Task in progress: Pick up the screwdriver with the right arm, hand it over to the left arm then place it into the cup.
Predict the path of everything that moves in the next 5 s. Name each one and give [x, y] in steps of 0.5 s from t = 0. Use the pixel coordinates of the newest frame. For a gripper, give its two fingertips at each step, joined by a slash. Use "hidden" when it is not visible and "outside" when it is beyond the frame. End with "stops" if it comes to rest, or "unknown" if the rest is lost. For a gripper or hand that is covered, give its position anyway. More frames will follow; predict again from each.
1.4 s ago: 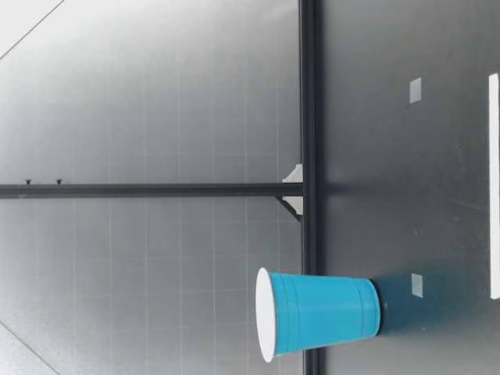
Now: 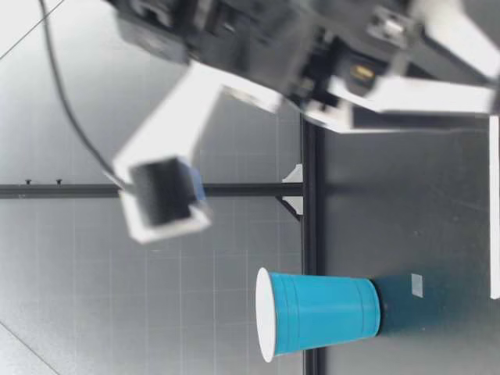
yellow-handled screwdriver: hidden hidden hidden hidden [423, 164] [198, 218] [179, 237] [160, 255] [141, 274] [146, 281] [182, 311]
right gripper: [498, 117]/[498, 109] [498, 120]/[498, 112] [498, 122]/[498, 115] [498, 125]/[498, 117] [444, 162]/[437, 155] [209, 223]/[212, 214] [189, 242]/[193, 233] [170, 262]/[174, 253] [151, 281]/[155, 272] [138, 286]/[150, 264] [87, 236]/[107, 224]
left gripper: outside outside outside outside outside [69, 373]/[90, 364] [71, 345]/[88, 336] [73, 314]/[86, 308] [76, 284]/[84, 280] [81, 287]/[88, 284] [132, 312]/[136, 310]

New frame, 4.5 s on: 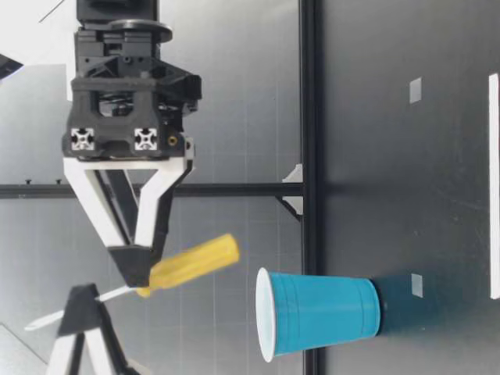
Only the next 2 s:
yellow-handled screwdriver: [146, 281] [182, 311] [220, 330] [261, 331] [303, 333]
right gripper: [138, 286]/[150, 264] [87, 236]/[107, 224] [55, 205]/[81, 199] stops
left gripper: [81, 287]/[88, 284] [132, 312]/[136, 310] [160, 324]/[163, 322] [156, 316]/[159, 313] [152, 309]/[155, 305]

